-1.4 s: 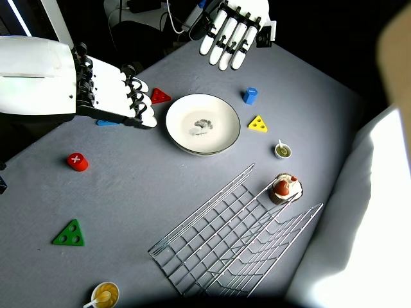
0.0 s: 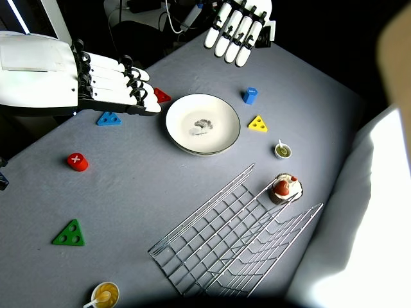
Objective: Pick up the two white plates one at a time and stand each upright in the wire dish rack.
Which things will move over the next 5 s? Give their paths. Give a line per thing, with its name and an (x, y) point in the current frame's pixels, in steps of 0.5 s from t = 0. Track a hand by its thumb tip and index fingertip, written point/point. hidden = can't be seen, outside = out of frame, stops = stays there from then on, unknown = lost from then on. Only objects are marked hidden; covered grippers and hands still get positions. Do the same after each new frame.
white plate with tree print: (203, 124) (203, 124) (203, 124) (203, 124) (203, 124) (203, 123) (204, 123) (202, 127) (195, 134) stops
left robot hand: (64, 99)/(148, 77) (63, 95)/(148, 73) (62, 91)/(147, 68) (61, 87)/(147, 64) (68, 91)/(153, 69) (74, 102)/(158, 80) (82, 126)/(162, 103) (101, 139)/(169, 119) (118, 139)/(179, 123) (126, 147)/(186, 124) (137, 151)/(194, 125)
right robot hand: (191, 22)/(207, 47) (183, 24)/(199, 58) (176, 26)/(190, 70) (169, 28)/(181, 81) (173, 43)/(188, 96) (180, 56)/(198, 106) (183, 60)/(202, 109) (179, 66)/(198, 115) (168, 75)/(186, 125) (163, 78)/(183, 129) (163, 79)/(183, 129)

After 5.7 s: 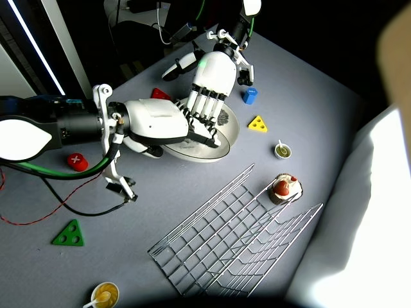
white plate with tree print: (193, 135) (192, 134) (191, 132) (186, 126) (188, 131) (189, 124) (203, 122) (217, 128) (228, 156) (246, 166) (241, 195)
left robot hand: (161, 153)/(209, 130) (165, 151)/(193, 132) (165, 143)/(187, 125) (159, 122)/(183, 116) (159, 119)/(185, 113) (163, 113)/(194, 102) (175, 109)/(208, 99) (188, 110)/(221, 106) (198, 125)/(229, 132) (209, 133)/(243, 139) (209, 170)/(238, 173)
right robot hand: (163, 79)/(183, 129) (163, 79)/(184, 129) (171, 74)/(194, 120) (193, 56)/(228, 105) (203, 48)/(239, 94) (210, 47)/(249, 91) (211, 45)/(250, 89) (209, 43)/(247, 88) (202, 42)/(237, 88) (201, 41)/(235, 87) (199, 42)/(234, 88)

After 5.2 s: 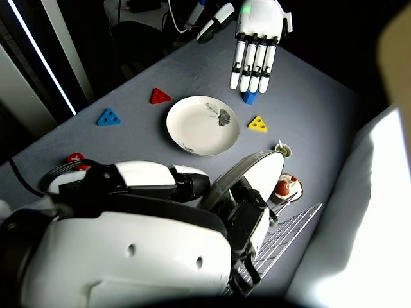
white plate with tree print: (239, 207) (241, 221) (249, 222) (254, 223) (259, 224) (265, 225) (256, 228) (249, 231) (247, 229) (244, 228) (244, 227)
left robot hand: (209, 185)/(236, 187) (216, 202)/(243, 209) (229, 203)/(255, 212) (238, 203)/(262, 216) (247, 202)/(269, 220) (256, 202)/(276, 225) (247, 207)/(268, 229) (242, 210)/(265, 233) (252, 200)/(282, 237) (262, 190)/(298, 241) (235, 137)/(303, 176)
right robot hand: (198, 42)/(233, 89) (196, 40)/(231, 87) (192, 38)/(222, 87) (190, 38)/(217, 86) (187, 37)/(212, 86) (185, 37)/(207, 85) (184, 37)/(205, 86) (183, 38)/(203, 88) (182, 40)/(201, 90) (181, 41)/(199, 91) (180, 46)/(198, 95)

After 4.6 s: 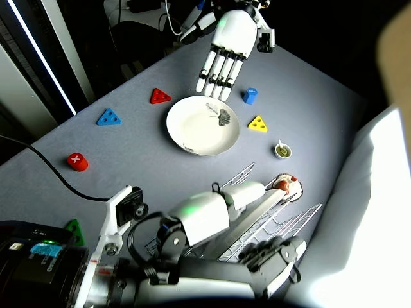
white plate with leaf print: (203, 126) (203, 126) (203, 126) (203, 126) (206, 120) (207, 116) (207, 116) (207, 116) (207, 116) (207, 116) (204, 119)
left robot hand: (264, 188)/(302, 241) (228, 125)/(303, 160) (191, 89)/(276, 99) (152, 95)/(204, 70) (142, 105)/(182, 72) (148, 119)/(191, 83) (155, 134)/(204, 97) (164, 137)/(210, 103) (175, 131)/(212, 105) (178, 129)/(205, 106) (175, 126)/(198, 106)
right robot hand: (181, 42)/(198, 92) (179, 47)/(198, 96) (178, 52)/(199, 100) (177, 56)/(200, 104) (180, 58)/(199, 105) (181, 59)/(198, 105) (181, 59)/(198, 105) (181, 59)/(199, 105) (182, 59)/(199, 105) (182, 59)/(200, 104) (185, 58)/(208, 105)

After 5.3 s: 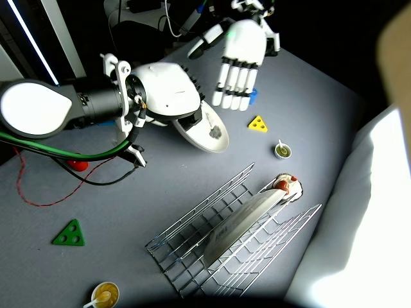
white plate with leaf print: (200, 123) (197, 112) (205, 100) (211, 111) (230, 126) (237, 115) (238, 105) (222, 129) (221, 155) (229, 168) (229, 176)
left robot hand: (168, 123)/(194, 105) (177, 103)/(200, 90) (182, 81)/(213, 71) (186, 85)/(220, 75) (197, 84)/(240, 69) (201, 75)/(250, 61) (202, 69)/(250, 64) (190, 94)/(229, 97) (195, 123)/(228, 124) (210, 138)/(241, 135) (214, 150)/(244, 147)
right robot hand: (189, 57)/(216, 105) (200, 51)/(239, 97) (216, 47)/(250, 102) (220, 46)/(251, 103) (219, 46)/(251, 103) (214, 45)/(246, 101) (207, 44)/(238, 96) (199, 43)/(230, 90) (195, 40)/(225, 87) stops

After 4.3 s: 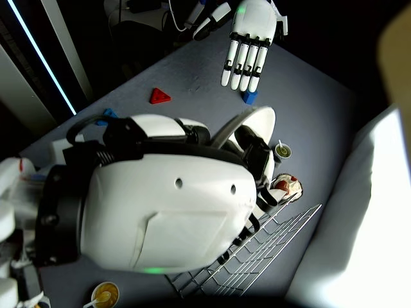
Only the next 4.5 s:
white plate with tree print: (243, 227) hidden hidden hidden hidden hidden (250, 224) hidden hidden (254, 219)
white plate with leaf print: (229, 164) (229, 173) (229, 181) (229, 185) (228, 189) (227, 194) (226, 198) (229, 200) (229, 200) hidden
left robot hand: (209, 133)/(240, 131) (212, 145)/(243, 142) (216, 157)/(247, 154) (217, 161)/(247, 159) (218, 167)/(247, 165) (219, 174)/(247, 173) (220, 178)/(246, 178) (248, 124)/(297, 182) (247, 113)/(305, 174) (222, 50)/(310, 114)
right robot hand: (194, 38)/(223, 85) (193, 39)/(223, 87) (192, 40)/(222, 88) (186, 39)/(216, 88) stops

